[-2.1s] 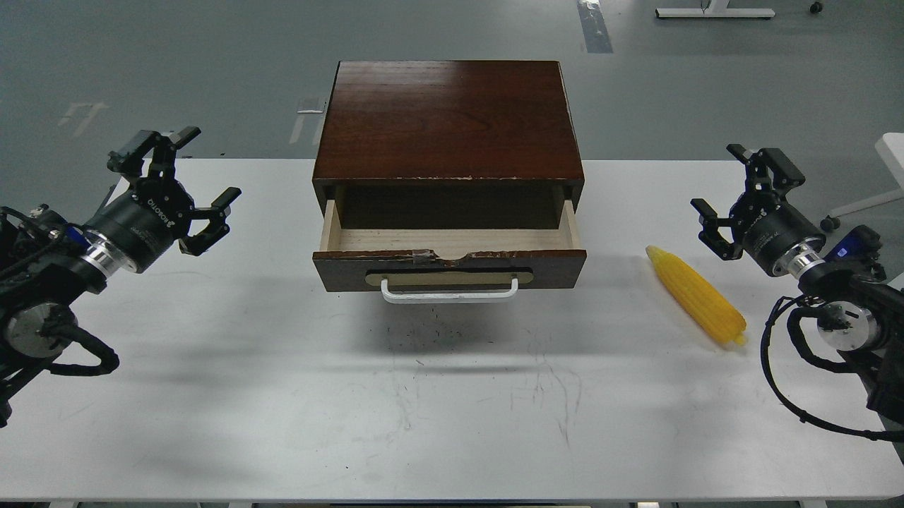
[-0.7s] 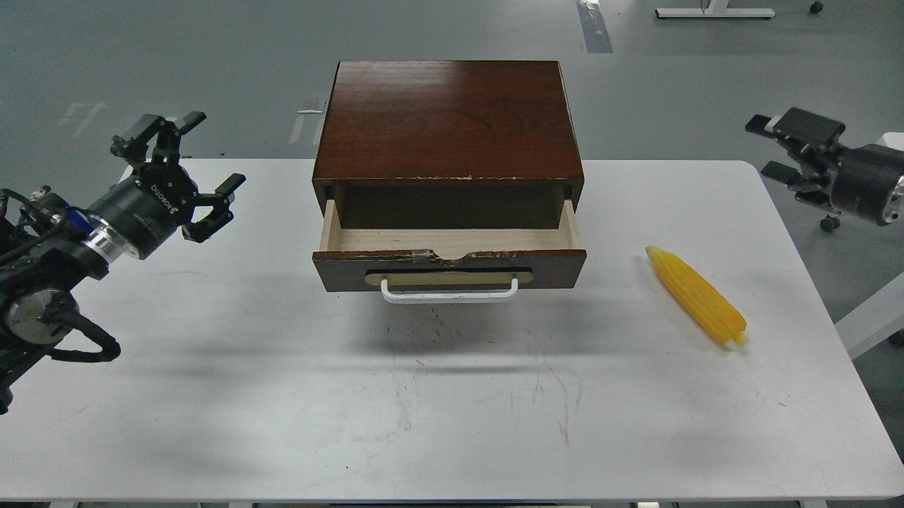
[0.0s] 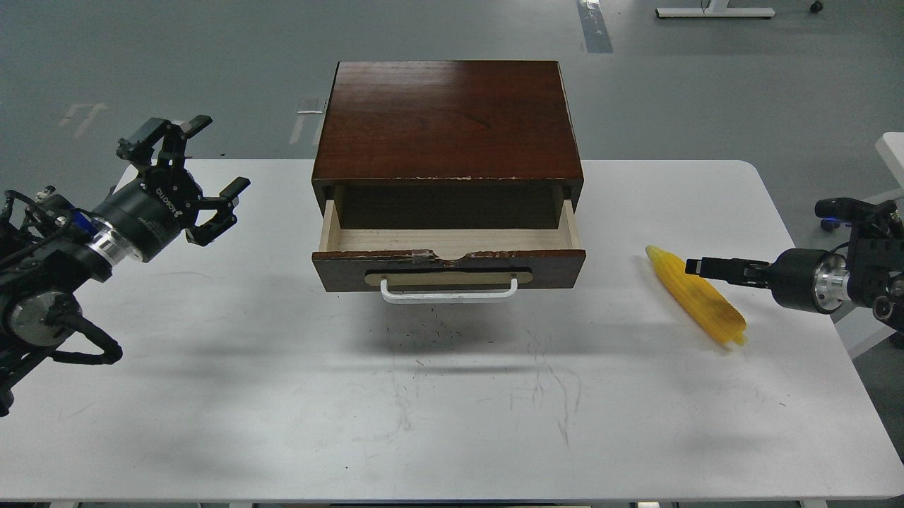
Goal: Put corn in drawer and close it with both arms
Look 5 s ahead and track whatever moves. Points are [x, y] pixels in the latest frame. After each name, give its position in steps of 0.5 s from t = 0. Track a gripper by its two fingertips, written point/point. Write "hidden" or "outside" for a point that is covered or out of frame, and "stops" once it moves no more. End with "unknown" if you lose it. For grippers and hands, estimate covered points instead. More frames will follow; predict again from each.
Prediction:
yellow corn cob: [698, 295] [698, 295] [698, 294] [643, 250] [553, 226] [463, 203] [441, 217] [460, 231] [468, 231] stops
robot's right gripper: [692, 266]/[733, 274] [674, 290]/[713, 293] [688, 304]/[699, 304] [657, 161]/[669, 160] [494, 128]/[505, 119] [462, 205]/[466, 189] [458, 237]/[464, 210] [461, 249]/[471, 204] [450, 229]/[464, 179] [467, 30]/[512, 28] [720, 22]/[696, 81]

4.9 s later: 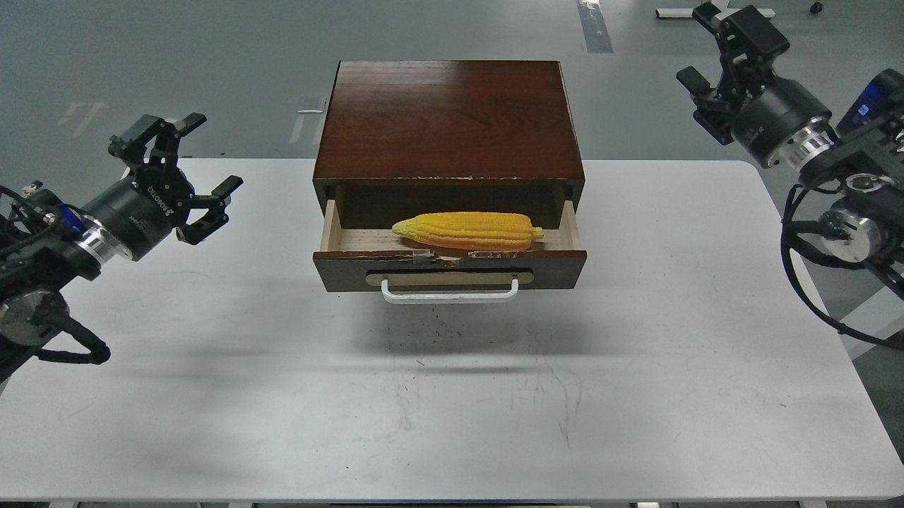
yellow corn cob: [468, 231] [468, 231] [468, 231] [468, 231] [468, 231] [468, 231] [468, 231] [464, 226] [463, 209] [463, 192] hidden
wooden drawer with white handle: [449, 250] [449, 250] [449, 250] [449, 250] [449, 250] [449, 250] [449, 250] [445, 242] [446, 228] [446, 213] [448, 207]
robot's left gripper: [193, 113]/[233, 170] [186, 100]/[224, 158] [298, 53]/[299, 91] [451, 227]/[451, 226] [464, 338]/[464, 338] [477, 345]/[477, 345] [460, 309]/[460, 309] [449, 293]/[449, 293] [443, 272]/[443, 272] [441, 252]/[441, 252] [429, 237]/[429, 237]
robot's right gripper: [690, 2]/[675, 60] [761, 132]/[724, 181] [737, 166]/[704, 212] [733, 172]/[701, 218] [733, 179]/[701, 225] [732, 187]/[701, 232] [732, 190]/[702, 235] [732, 191]/[701, 236] [732, 197]/[701, 242] stops

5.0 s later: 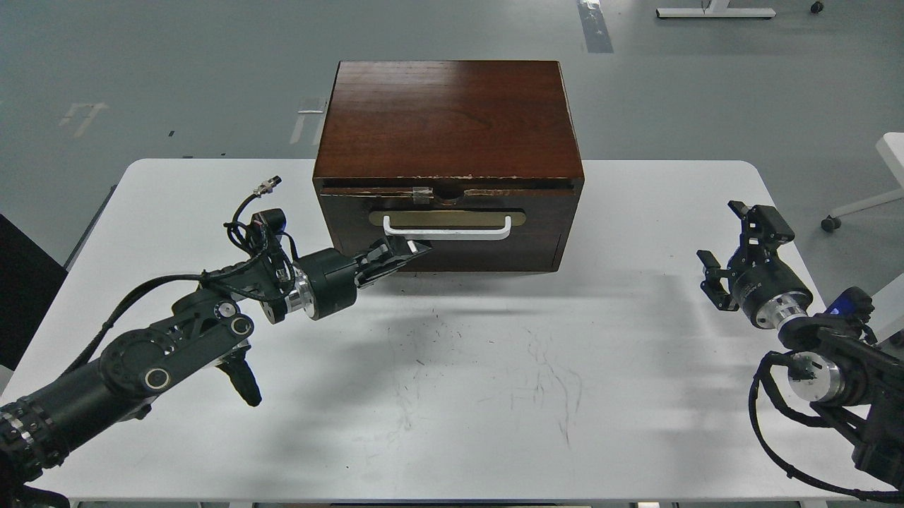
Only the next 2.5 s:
robot's left gripper: [429, 236]/[429, 236] [428, 233]/[428, 233] [423, 221]/[423, 221] [427, 237]/[427, 237] [384, 161]/[393, 209] [215, 4]/[275, 75]

